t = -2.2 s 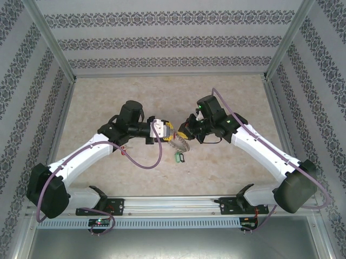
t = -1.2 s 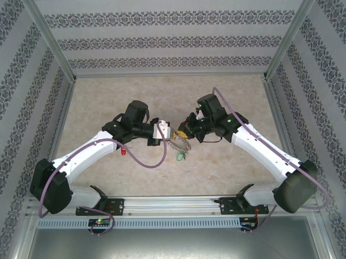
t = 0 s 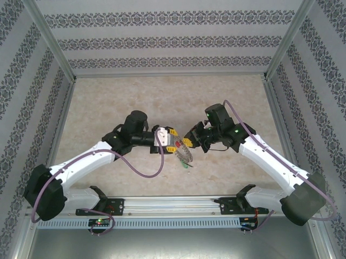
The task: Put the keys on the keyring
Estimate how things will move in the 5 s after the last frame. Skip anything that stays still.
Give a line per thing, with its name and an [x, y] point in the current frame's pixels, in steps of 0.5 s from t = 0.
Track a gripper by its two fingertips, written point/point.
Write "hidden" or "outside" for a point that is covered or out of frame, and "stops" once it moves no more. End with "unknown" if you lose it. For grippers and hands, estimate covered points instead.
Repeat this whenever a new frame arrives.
key with green tag: [185, 165] [186, 167] [186, 167] [187, 168] [186, 167] [185, 166] [185, 168] [184, 171] [184, 171] [184, 170] [182, 162]
key with black tag: [189, 165] [191, 168] [191, 168] [191, 169] [190, 169] [189, 168] [188, 169] [187, 172] [187, 172] [188, 172] [184, 163]
robot's left gripper: [177, 136]/[177, 148] [183, 142]/[182, 150] [183, 142]/[183, 147] [183, 144]/[183, 145] [182, 143]/[182, 144] [182, 141]/[182, 142] [184, 144]/[184, 144] [184, 145]/[184, 145] [184, 145]/[184, 145] [183, 144]/[183, 144] [177, 139]/[178, 145]
robot's right gripper: [184, 141]/[184, 141] [185, 143]/[185, 143] [184, 144]/[184, 144] [184, 144]/[184, 144] [193, 135]/[196, 141] [190, 148]/[192, 142] [189, 150]/[189, 144] [186, 146]/[187, 140] [185, 147]/[186, 142] [185, 144]/[185, 144] [182, 136]/[182, 136]

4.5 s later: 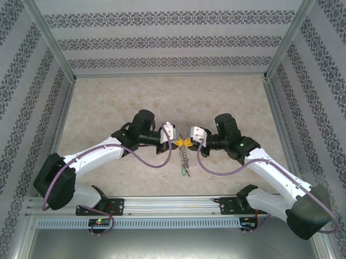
metal keyring disc: [183, 152] [182, 144] [180, 138] [176, 141] [173, 144] [173, 145] [173, 145] [172, 147] [170, 148] [170, 149] [172, 144]
key with green tag: [184, 170] [182, 162] [180, 155] [175, 155] [170, 156] [171, 158] [174, 162] [172, 164] [170, 167] [172, 168] [171, 162]
key with black tag: [188, 172] [184, 163] [180, 156] [174, 156] [167, 156] [170, 159] [173, 163] [168, 166] [164, 168] [163, 167] [166, 162]
robot's left gripper: [183, 144]/[183, 144] [177, 139]/[178, 145] [175, 135]/[176, 142] [169, 127]/[171, 135] [173, 131]/[174, 138] [173, 133]/[174, 138] [172, 136]/[172, 137] [170, 141]/[170, 141] [170, 143]/[170, 143] [170, 142]/[170, 143] [171, 133]/[171, 137]
robot's right gripper: [184, 144]/[184, 144] [182, 136]/[182, 136] [181, 129]/[181, 129] [179, 135]/[179, 135] [176, 135]/[176, 135] [174, 136]/[174, 136] [173, 136]/[173, 136] [176, 143]/[176, 138] [173, 147]/[173, 142] [172, 143]/[172, 143] [173, 137]/[174, 137]

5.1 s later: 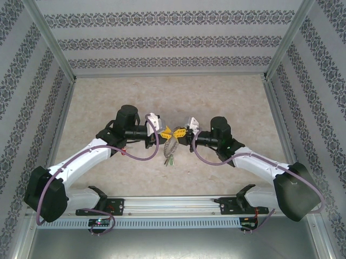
metal keyring disc: [172, 142] [172, 137] [170, 138] [170, 139] [170, 141] [172, 144] [168, 137] [165, 134] [161, 131] [160, 127] [166, 126]
key with green tag: [171, 161] [171, 148] [166, 153] [168, 156] [170, 158] [173, 159] [170, 156] [169, 155] [164, 149] [163, 144] [171, 144]
key with black tag: [167, 161] [167, 148] [163, 153] [167, 157] [170, 159] [174, 159] [170, 157] hidden hidden hidden [174, 146]
key with red tag: hidden hidden hidden hidden [168, 139] [169, 140] [167, 133] [164, 129] [160, 127] [160, 126] [166, 126]
robot's left gripper: [171, 132]/[171, 137] [171, 129]/[172, 136] [165, 129]/[167, 136] [167, 125]/[169, 133] [168, 128]/[170, 135] [170, 134]/[170, 134] [167, 127]/[167, 127] [164, 121]/[164, 121] [162, 119]/[162, 119] [159, 117]/[159, 117] [148, 113]/[158, 120]
robot's right gripper: [173, 135]/[173, 135] [173, 130]/[173, 130] [173, 129]/[174, 129] [173, 131]/[173, 131] [172, 134]/[172, 134] [172, 135]/[172, 135] [177, 140]/[179, 132] [169, 152]/[175, 142] [156, 143]/[163, 136] [161, 137]/[163, 135] [178, 132]/[179, 131]

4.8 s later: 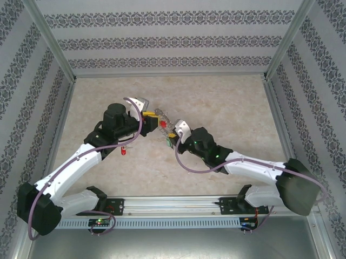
metal keyring disc: [165, 124] [168, 129] [171, 134] [168, 133] [165, 134] [161, 136] [158, 139] [155, 147] [154, 145] stops
key with green tag: [169, 143] [174, 146] [179, 149] [172, 147] [167, 148] [162, 149] [154, 150] [138, 155] [135, 154] [136, 158] [138, 154]
key with black tag: [171, 145] [177, 147] [182, 150] [177, 148] [170, 149] [164, 150] [156, 152] [141, 156] [134, 154] [136, 159] hidden
key with red tag: [163, 124] [170, 128] [177, 131] [173, 137] [174, 139] [175, 142] [174, 146] [166, 155] [166, 154] [170, 153] [171, 150]
robot's left gripper: [155, 115]/[160, 118] [139, 105]/[152, 121] [151, 120]/[154, 141] [153, 129]/[154, 140] [152, 131]/[153, 136] [149, 130]/[150, 134] [147, 132]/[148, 136] [147, 139]/[147, 143] [146, 138]/[146, 143] [146, 136]/[147, 144] [147, 135]/[149, 146]
robot's right gripper: [170, 134]/[171, 133] [188, 134]/[188, 133] [182, 142]/[182, 140] [179, 140]/[179, 138] [177, 139]/[177, 137] [176, 140]/[177, 132] [178, 141]/[180, 129] [160, 145]/[160, 132] [155, 147]/[156, 137] [155, 141]/[155, 140] [159, 141]/[159, 139]

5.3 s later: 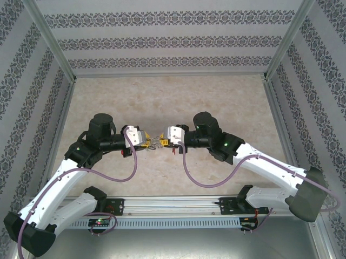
metal keyring disc: [154, 142] [154, 142] [153, 136] [154, 135] [159, 134] [159, 135] [158, 135] [156, 136] [155, 137] [158, 139] [158, 143]
key with red tag: [174, 151] [173, 149] hidden [168, 140] [172, 140] hidden hidden hidden hidden hidden hidden
robot's right gripper: [160, 141]/[160, 139] [161, 142]/[161, 136] [161, 146]/[162, 136] [165, 142]/[166, 131] [165, 146]/[167, 136] [157, 145]/[158, 136] [154, 135]/[156, 129] [156, 130]/[158, 125] [156, 132]/[158, 126] [166, 137]/[167, 124] [163, 148]/[162, 138]

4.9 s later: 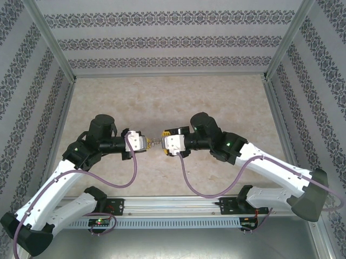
metal keyring disc: [158, 142] [157, 145] [161, 139] [163, 137] [163, 137] [163, 137] [164, 137] [162, 134] [158, 120] [157, 112] [158, 108]
key with green tag: hidden hidden [152, 147] [151, 147] [149, 148] [147, 147] [146, 147] [149, 148] [147, 137] [147, 132] [148, 129]
key with black tag: hidden hidden [154, 148] [153, 148] [151, 148] [148, 148] [148, 148] [150, 149] [148, 138] [149, 134] [150, 132]
key with red tag: hidden hidden [182, 147] [181, 148] [179, 148] [178, 146] [178, 146] [178, 144] [171, 123] [169, 118] [168, 119]
robot's left gripper: [150, 144]/[150, 145] [152, 145]/[152, 148] [149, 136]/[151, 150] [150, 129]/[153, 143] [151, 129]/[153, 139] [153, 130]/[155, 140] [156, 133]/[157, 137] [156, 134]/[156, 137] [151, 118]/[152, 119] [151, 112]/[152, 113] [152, 109]/[154, 110]
robot's right gripper: [163, 148]/[162, 137] [161, 144]/[161, 142] [172, 136]/[173, 134] [175, 134]/[175, 132] [175, 135]/[175, 132] [172, 132]/[172, 130] [172, 133]/[172, 130] [171, 131]/[171, 126] [177, 126]/[181, 116] [173, 140]/[175, 133] [167, 131]/[170, 127]

